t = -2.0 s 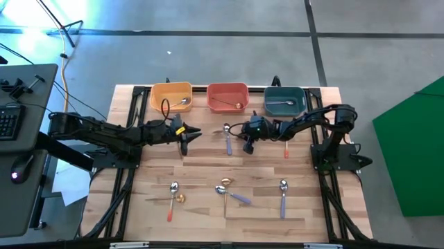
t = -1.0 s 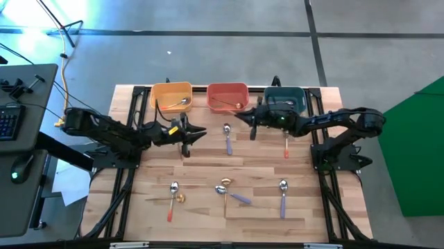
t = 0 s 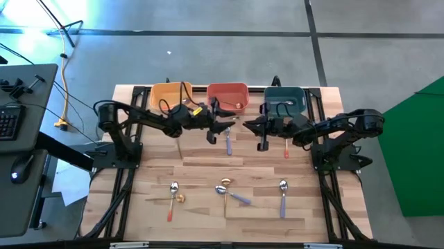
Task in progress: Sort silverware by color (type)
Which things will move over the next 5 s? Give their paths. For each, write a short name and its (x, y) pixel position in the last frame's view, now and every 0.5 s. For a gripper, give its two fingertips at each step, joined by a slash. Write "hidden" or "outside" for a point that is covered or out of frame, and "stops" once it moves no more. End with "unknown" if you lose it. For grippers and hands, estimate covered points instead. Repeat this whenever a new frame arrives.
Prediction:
red-handled spoon: (241, 122) (241, 122) (241, 122) (241, 122) (240, 122) (239, 118) (236, 111) (201, 104) (174, 98) (172, 98) (173, 101)
robot's left gripper: (236, 115)/(236, 123) (240, 117)/(238, 125) (241, 117)/(239, 126) (242, 117)/(241, 126) (243, 120)/(243, 121) (243, 121)/(243, 121) (241, 110)/(241, 110) (216, 101)/(216, 101) (181, 91)/(181, 91) (176, 92)/(176, 92) (175, 95)/(175, 95)
robot's right gripper: (244, 123)/(244, 123) (244, 123)/(244, 123) (244, 123)/(244, 123) (243, 123)/(243, 123) (243, 123)/(243, 123) (243, 123)/(243, 123) (242, 118)/(243, 113) (240, 117)/(242, 112) stops

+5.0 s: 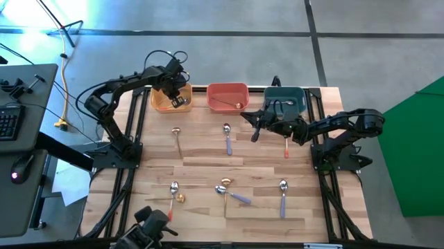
gold spoon: (166, 199) (166, 199) (166, 199) (166, 199) (166, 199) (166, 198) (166, 196) (165, 195) (184, 152) (208, 100) (226, 93)
robot's left gripper: (175, 95)/(175, 95) (172, 94)/(173, 95) (178, 96)/(178, 96) (172, 126)/(172, 126) (163, 168)/(163, 168) (161, 189)/(161, 193) (165, 195)/(165, 201) (164, 198)/(164, 198) (186, 159)/(186, 159) (207, 103)/(207, 103) (225, 94)/(225, 94)
robot's right gripper: (241, 113)/(241, 113) (241, 112)/(241, 112) (243, 108)/(243, 108) (242, 112)/(242, 112) (242, 112)/(242, 112) (242, 111)/(242, 111) (241, 113)/(241, 113) (241, 114)/(241, 114) (243, 110)/(243, 110) (244, 108)/(244, 108) (260, 104)/(260, 104)

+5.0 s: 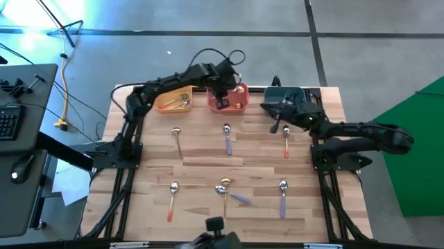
gold spoon: (226, 93) (226, 98) (225, 103) stops
blue-handled spoon: (232, 195) (232, 195) (232, 195) (232, 195) (232, 195) (232, 195) (233, 193) (234, 189) (235, 184) (255, 150) (281, 107)
robot's left gripper: (225, 94)/(225, 94) (225, 98)/(225, 98) (222, 96)/(223, 99) (232, 103)/(232, 103) (216, 125)/(216, 126) (206, 135)/(206, 135) (205, 135)/(205, 136) (206, 139)/(206, 140) (204, 145)/(204, 145) (204, 141)/(204, 141) (210, 128)/(210, 128)
robot's right gripper: (260, 104)/(260, 104) (266, 104)/(266, 104) (266, 104)/(266, 104) (261, 110)/(262, 106) (254, 139)/(254, 138) (247, 177)/(247, 174) (235, 198)/(236, 191) (236, 197)/(236, 194) (235, 192)/(235, 191) (270, 122)/(270, 121) (288, 97)/(288, 95)

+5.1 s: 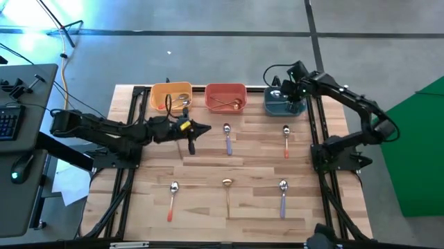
blue-handled spoon: (286, 99) (285, 104) (282, 107) stops
red-handled spoon: (287, 141) (287, 141) (287, 141) (287, 141) (287, 141) (286, 140) (282, 137) (265, 128) (256, 128) (248, 130) (243, 131)
robot's left gripper: (211, 128)/(211, 128) (211, 125)/(211, 125) (211, 127)/(211, 127) (211, 126)/(211, 126) (210, 122)/(210, 122) (211, 124)/(211, 124) (212, 129)/(212, 130) (208, 129)/(208, 129) (213, 132)/(214, 137) (239, 134)/(239, 141) (247, 134)/(247, 137)
robot's right gripper: (288, 98)/(288, 97) (285, 102)/(285, 101) (283, 105)/(285, 102) (277, 98)/(279, 95) (274, 116)/(276, 114) (284, 137)/(289, 135) (281, 135)/(285, 134) (270, 129)/(270, 129) (243, 124)/(243, 124) (242, 130)/(242, 130) (242, 129)/(242, 129)

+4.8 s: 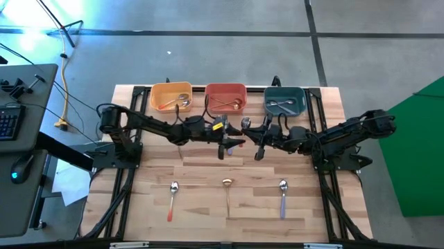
red-handled spoon: (243, 131) (243, 131) (234, 123) (173, 98) (171, 101) (172, 103) stops
robot's left gripper: (246, 135)/(246, 141) (246, 136)/(246, 136) (234, 124)/(234, 124) (178, 97)/(178, 97) (169, 96)/(169, 96) (169, 98)/(170, 99) (174, 92)/(175, 94) (191, 102)/(191, 103) (189, 126)/(191, 128) (174, 136)/(178, 138) (174, 135)/(178, 136)
robot's right gripper: (242, 129)/(242, 129) (242, 129)/(243, 129) (247, 125)/(251, 118) (257, 125)/(258, 123) (257, 124)/(257, 124) (257, 124)/(257, 124) (256, 133)/(257, 132) (261, 151)/(262, 149) (260, 153)/(263, 149) (260, 149)/(263, 143) (260, 145)/(263, 140)

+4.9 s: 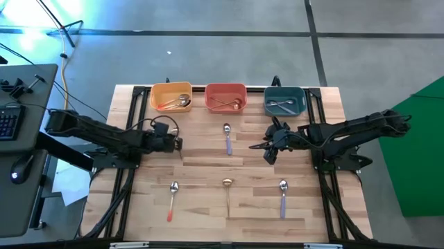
gold spoon: (178, 142) (183, 135) (188, 127) (193, 120) (211, 104) (223, 98) (225, 97) (224, 99) (225, 102) stops
robot's left gripper: (172, 134)/(176, 136) (174, 132)/(178, 133) (184, 132)/(184, 132) (200, 114)/(200, 114) (220, 97)/(220, 97) (232, 97)/(232, 97) (234, 95)/(234, 95) (233, 96)/(233, 96) (232, 92)/(233, 95) (217, 102)/(217, 103) (201, 107)/(201, 108)
robot's right gripper: (260, 145)/(263, 140) (260, 145)/(263, 139) (260, 143)/(263, 137) (260, 139)/(264, 133) (255, 136)/(255, 133) (254, 130)/(254, 130) (253, 130)/(253, 130) (253, 129)/(253, 129) (253, 129)/(253, 129) (239, 136)/(239, 135) (227, 133)/(232, 130)

